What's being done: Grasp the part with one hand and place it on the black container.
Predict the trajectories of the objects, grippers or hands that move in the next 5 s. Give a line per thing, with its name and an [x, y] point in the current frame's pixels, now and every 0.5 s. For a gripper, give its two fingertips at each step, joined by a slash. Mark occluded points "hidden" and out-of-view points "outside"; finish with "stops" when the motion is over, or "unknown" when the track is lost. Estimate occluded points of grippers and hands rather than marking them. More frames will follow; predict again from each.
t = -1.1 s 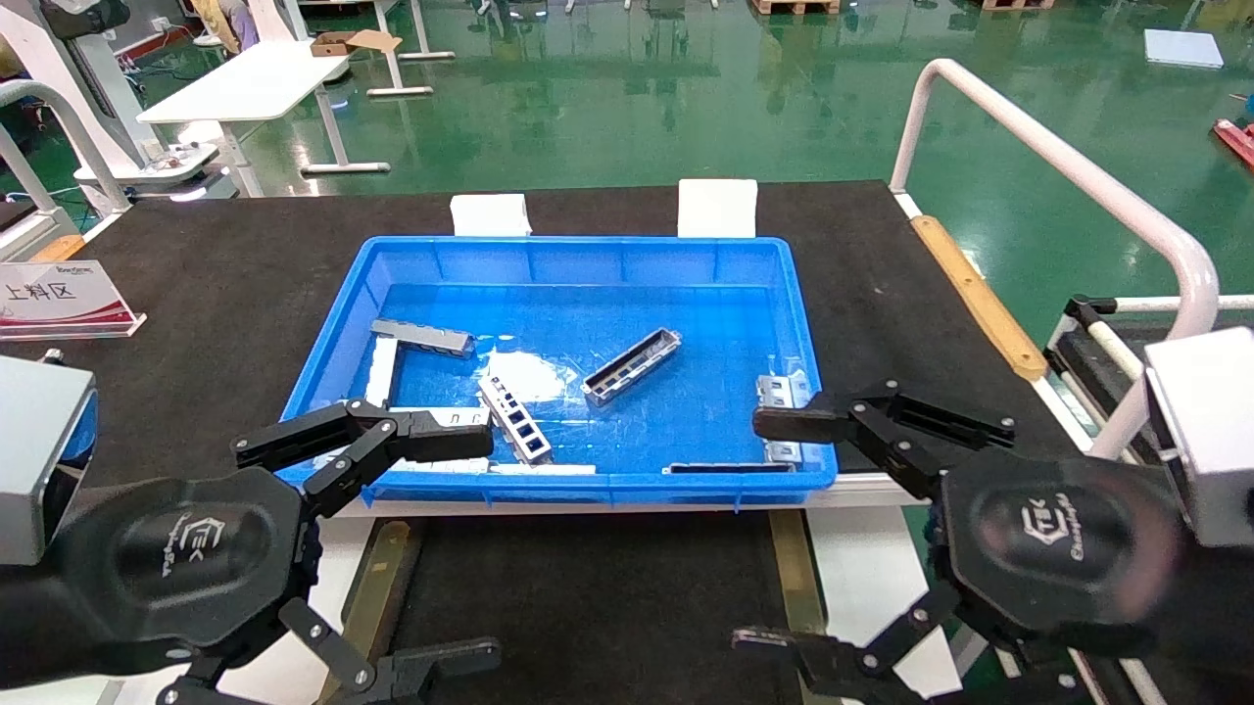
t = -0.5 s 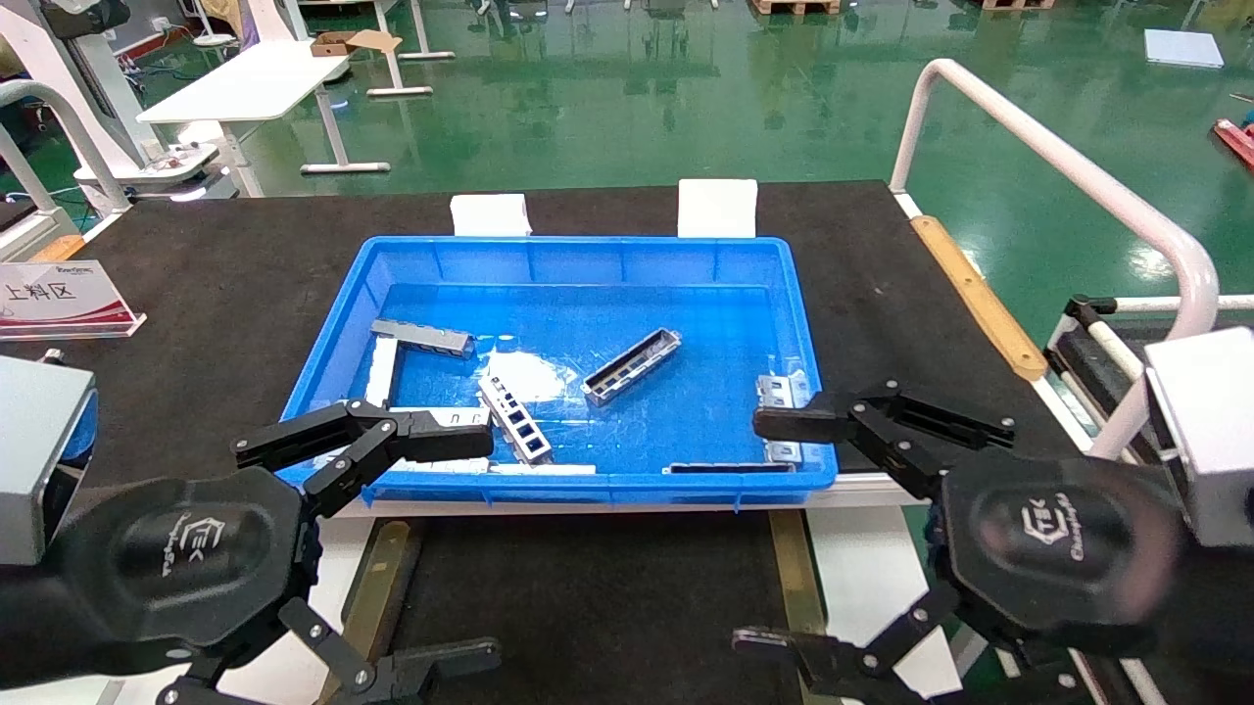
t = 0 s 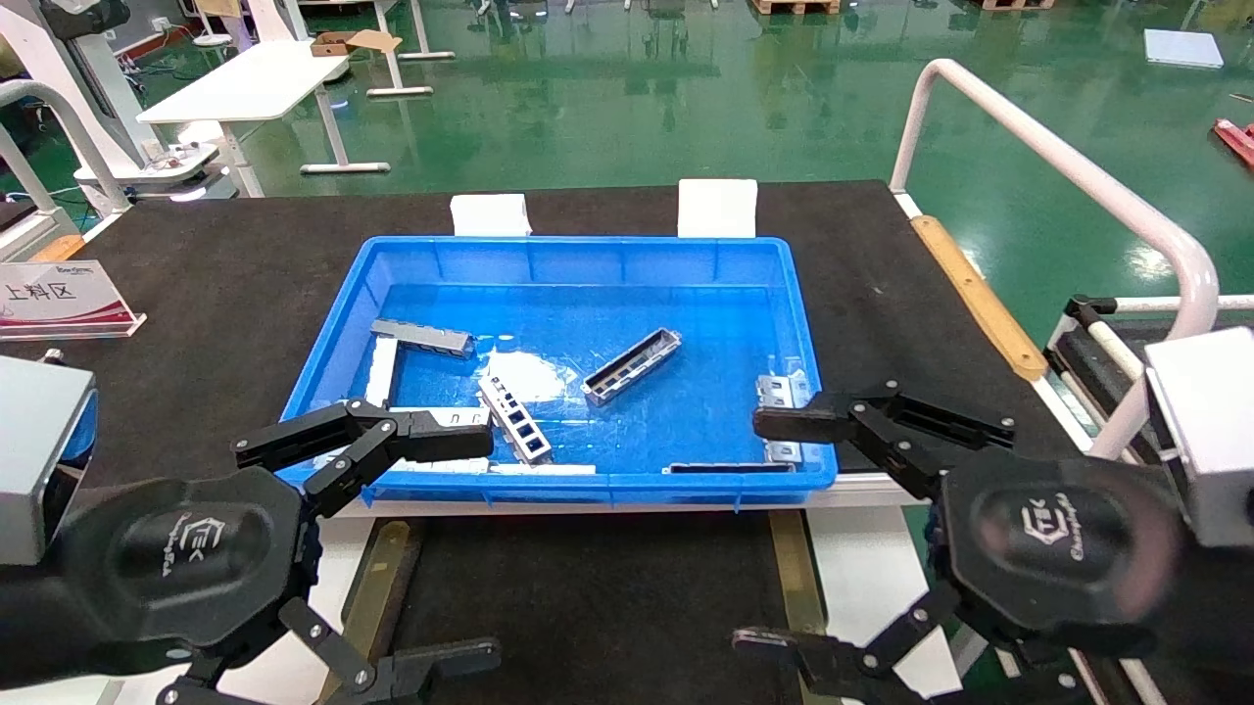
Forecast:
silver metal channel part: [633, 366] [633, 366] [633, 366] [633, 366] [633, 366] [633, 366] [633, 366] [633, 366] [629, 361] [626, 321] [637, 308]
robot's left gripper: [466, 641]/[466, 465] [466, 641]/[466, 465] [479, 604]/[472, 441] [579, 483]/[549, 364] [677, 402]/[634, 326] [672, 385]/[627, 328] [648, 387]/[602, 337] [639, 395]/[599, 355] [627, 388]/[603, 368] [623, 329]/[611, 318] [635, 337]/[624, 319]
robot's right gripper: [752, 641]/[753, 419] [752, 641]/[753, 419] [752, 641]/[753, 419] [753, 641]/[753, 419] [753, 641]/[753, 419] [753, 641]/[753, 419] [751, 639]/[752, 420] [737, 616]/[739, 433] [715, 564]/[718, 470] [710, 527]/[711, 501] [709, 519]/[710, 508]

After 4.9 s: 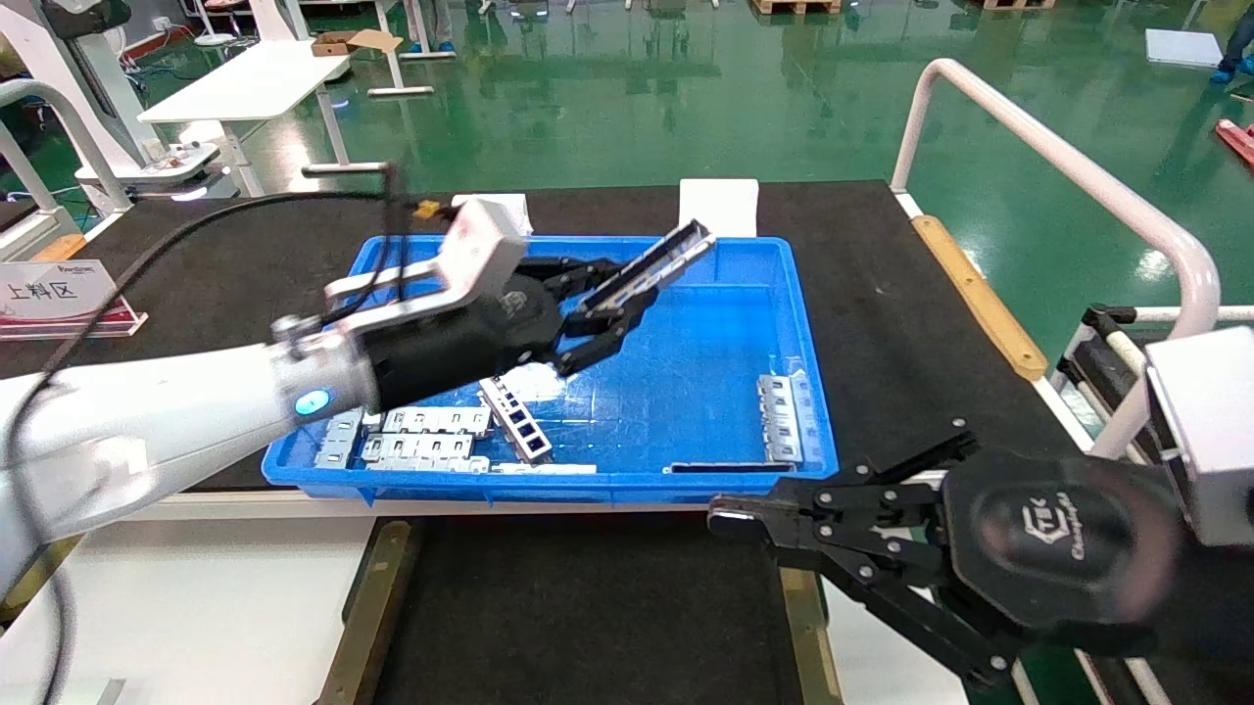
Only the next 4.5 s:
silver metal channel part: [645, 272] [609, 450] [582, 593] [592, 599] [594, 593] stops
robot's left gripper: [637, 316]/[626, 301] [597, 499]/[590, 475] [574, 626]/[565, 606] [587, 632]/[575, 620] [597, 605]/[583, 599] [596, 599]/[581, 596] [599, 601]/[583, 599] [606, 598]/[578, 593] [624, 635]/[575, 602] outside/[573, 633]
robot's right gripper: [709, 519]/[710, 508] [709, 519]/[710, 508] [709, 519]/[710, 508] [709, 519]/[710, 508] [709, 519]/[710, 508] [709, 519]/[710, 508] [709, 521]/[710, 507] [711, 545]/[714, 485] [726, 595]/[730, 447] [747, 633]/[748, 423]

